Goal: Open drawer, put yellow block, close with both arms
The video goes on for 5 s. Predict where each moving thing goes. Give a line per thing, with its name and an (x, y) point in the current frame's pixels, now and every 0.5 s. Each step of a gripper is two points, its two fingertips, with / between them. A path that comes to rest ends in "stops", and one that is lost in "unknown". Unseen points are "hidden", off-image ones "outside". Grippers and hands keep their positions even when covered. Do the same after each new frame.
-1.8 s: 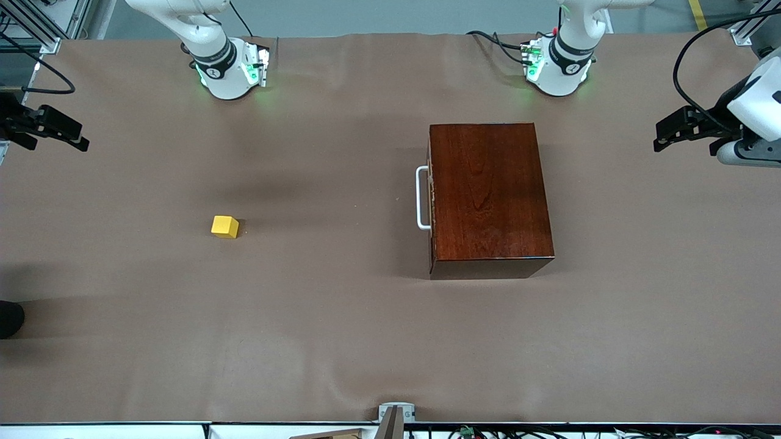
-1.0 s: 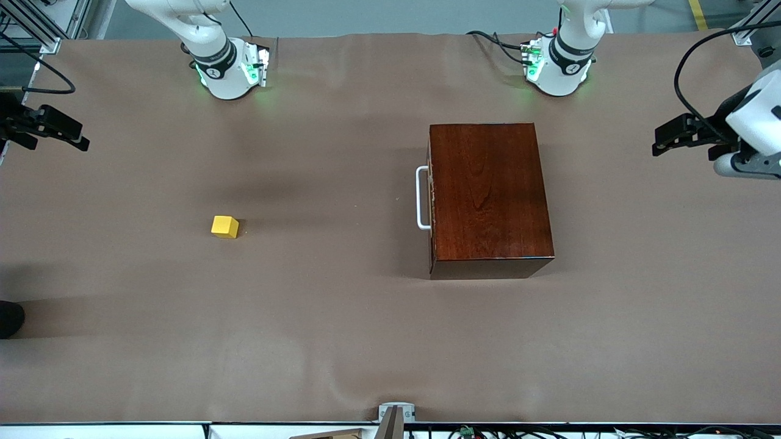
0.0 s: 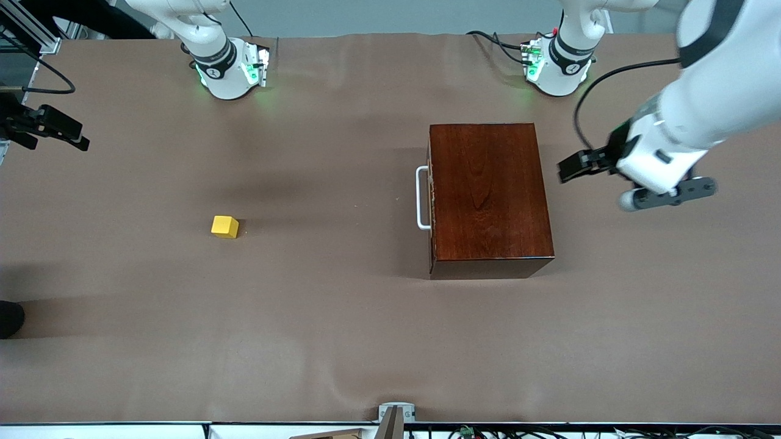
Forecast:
robot's left gripper: (563, 178)/(608, 170) (490, 204)/(531, 192) (464, 226)/(503, 212) (446, 223)/(487, 212) (409, 225)/(448, 215) (412, 230)/(451, 220) (381, 216)/(420, 211) (370, 206)/(406, 203) (385, 203)/(419, 199) (387, 204)/(420, 200) (372, 203)/(406, 199)

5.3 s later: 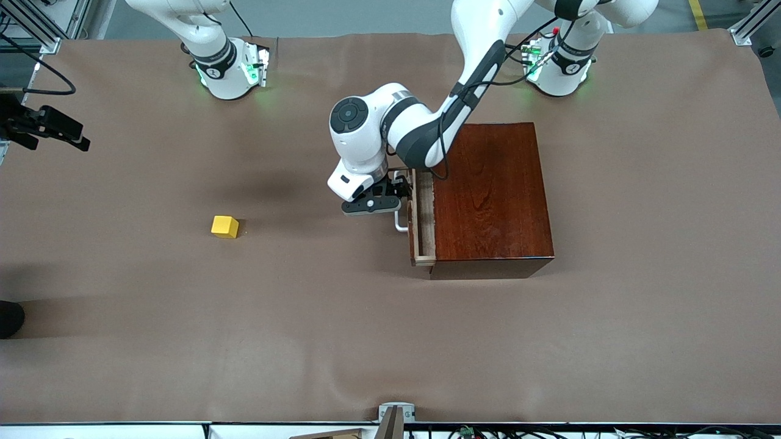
yellow block: (225, 227) (225, 227) (225, 227) (225, 227) (225, 227) (225, 227) (225, 227) (223, 225) (238, 208) (263, 182) (292, 170)
wooden drawer with white handle: (460, 200) (447, 200) (427, 200) (419, 200) stops
robot's left gripper: (363, 205)/(397, 201) (349, 203)/(383, 200) (330, 201)/(365, 200) (310, 197)/(345, 198) (342, 233)/(382, 227) (506, 317)/(541, 296) (622, 303)/(662, 284) (652, 233)/(701, 224) (676, 156)/(730, 156) stops
robot's right gripper: (38, 145)/(86, 146) (38, 145)/(86, 146) (39, 145)/(87, 147) (72, 148)/(119, 147) (150, 168)/(192, 168) (190, 198)/(223, 199) (206, 229)/(236, 231) (213, 230)/(231, 231) (207, 226)/(226, 227) (169, 187)/(195, 189) (309, 170)/(332, 177)

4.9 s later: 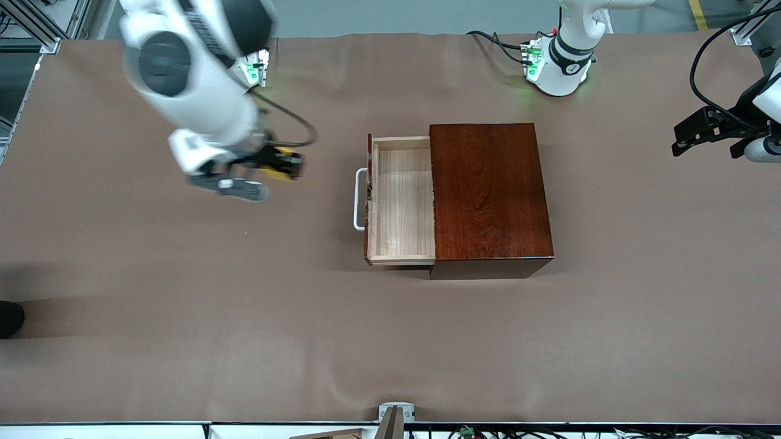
yellow block: (281, 163) (320, 185) (360, 207) (399, 229) stops
robot's left gripper: (676, 152)/(730, 154) (676, 152)/(730, 154) (680, 151)/(734, 151) (673, 155)/(726, 155) (669, 161)/(720, 162) (658, 167)/(708, 169) (557, 182)/(603, 179) (474, 175)/(517, 167) (380, 183)/(416, 167) (346, 187)/(375, 164) (332, 178)/(353, 151)
robot's right gripper: (268, 169)/(293, 174) (373, 190)/(394, 198) (389, 220)/(409, 227) (390, 224)/(418, 234) (355, 197)/(392, 211) (234, 164)/(279, 171) (89, 148)/(136, 149) (48, 154)/(97, 154) (33, 161)/(83, 162) (39, 165)/(88, 167) (43, 166)/(91, 168)

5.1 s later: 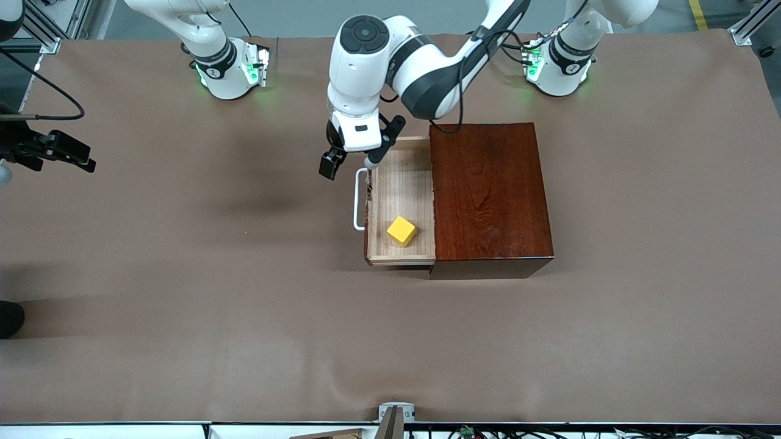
yellow block: (402, 230) (402, 230) (402, 230) (402, 230) (402, 230) (402, 230) (409, 231) (419, 231) (428, 232) hidden hidden
wooden drawer with white handle: (419, 200) (419, 200) (419, 200) (419, 200) (419, 200) (419, 200) (427, 200) (437, 200) (447, 200) (462, 200) (478, 200)
robot's left gripper: (330, 177)/(350, 150) (339, 193)/(348, 162) (355, 210)/(361, 179) (362, 214)/(364, 182) (361, 214)/(363, 183) (356, 205)/(359, 174) (362, 204)/(365, 173) (384, 216)/(385, 184) (392, 219)/(391, 187) (407, 224)/(406, 191) (424, 224)/(422, 191)

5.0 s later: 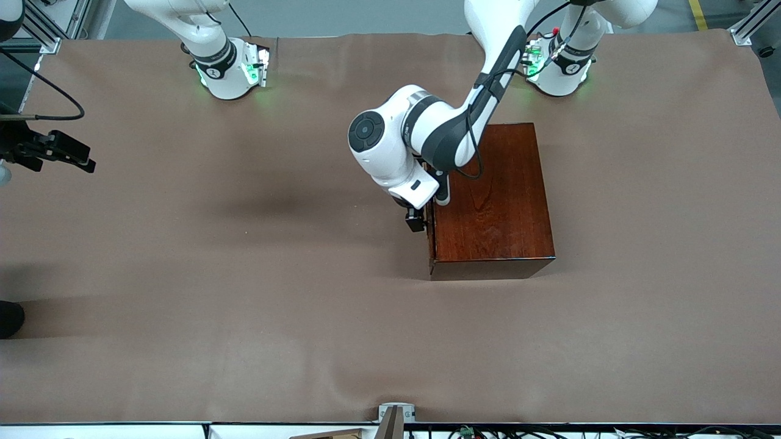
robot's left gripper: (424, 224)/(422, 191) (430, 223)/(428, 190) (462, 219)/(455, 183) (519, 237)/(507, 197) (570, 254)/(563, 210) (610, 263)/(615, 218) (631, 242)/(647, 202) (634, 204)/(660, 171) (631, 179)/(670, 158) (629, 163)/(675, 154) (644, 155)/(696, 155)

